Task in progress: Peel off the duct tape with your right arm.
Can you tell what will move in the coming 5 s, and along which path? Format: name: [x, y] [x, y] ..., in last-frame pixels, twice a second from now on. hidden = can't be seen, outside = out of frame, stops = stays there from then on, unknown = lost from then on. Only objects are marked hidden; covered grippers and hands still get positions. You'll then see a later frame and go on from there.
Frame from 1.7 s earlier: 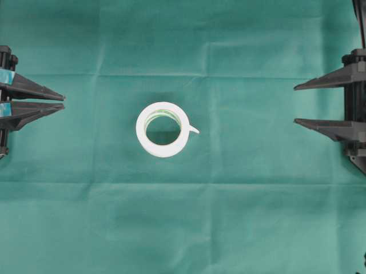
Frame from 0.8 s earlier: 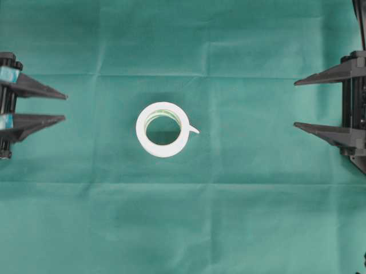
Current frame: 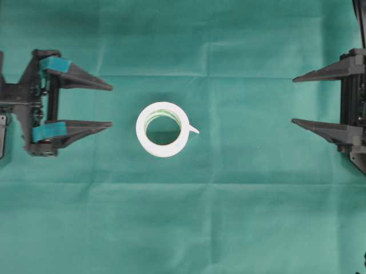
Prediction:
white duct tape roll: [163, 130] [163, 130] [163, 130] [163, 130] [163, 130] [163, 130] [163, 130] [162, 128] [154, 122] [151, 108] [148, 101]
robot's left gripper: [97, 107] [132, 111] [148, 123] [152, 137] [160, 141] [163, 142] [161, 144] [161, 143] [156, 142] [151, 131] [146, 125]

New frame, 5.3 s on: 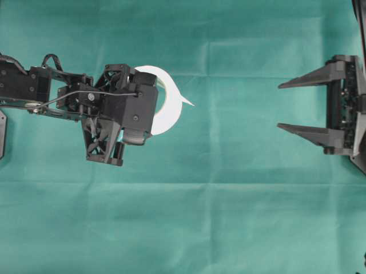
white duct tape roll: [149, 100] [149, 101] [149, 101] [148, 102] [148, 102] [148, 101] [147, 103] [145, 109] [142, 117] [139, 124] [136, 135]
robot's left gripper: [146, 125] [146, 125] [146, 125] [147, 126] [146, 127] [146, 127] [146, 128] [142, 138] [137, 145] [130, 155] [120, 162]
robot's right gripper: [294, 107] [258, 101] [219, 98] [198, 94] [193, 94] [193, 95] [193, 96] [194, 96] [195, 90] [196, 84] [198, 82]

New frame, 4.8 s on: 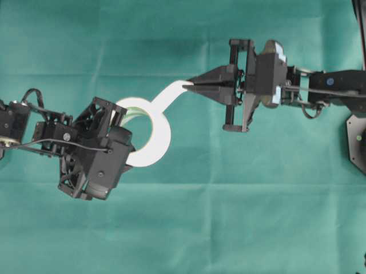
white duct tape roll: [137, 132] [136, 139] [134, 142] [133, 145] [131, 143] [130, 141] [129, 139] [127, 138] [125, 137] [128, 132] [133, 119]
robot's left gripper: [125, 159] [115, 168] [111, 175] [110, 175] [110, 171] [110, 164] [109, 164] [110, 162] [109, 163] [110, 159] [122, 140]

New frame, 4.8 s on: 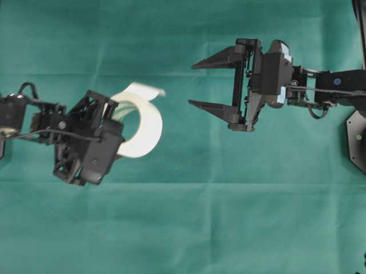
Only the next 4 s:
white duct tape roll: [132, 124] [135, 109] [138, 94] [139, 94] [140, 104] [136, 111] [135, 115] stops
robot's left gripper: [117, 149] [124, 124] [131, 108] [135, 113] [135, 125] [132, 128] [131, 132] [131, 133] [132, 129]
robot's right gripper: [202, 85] [203, 88] [204, 90] stops

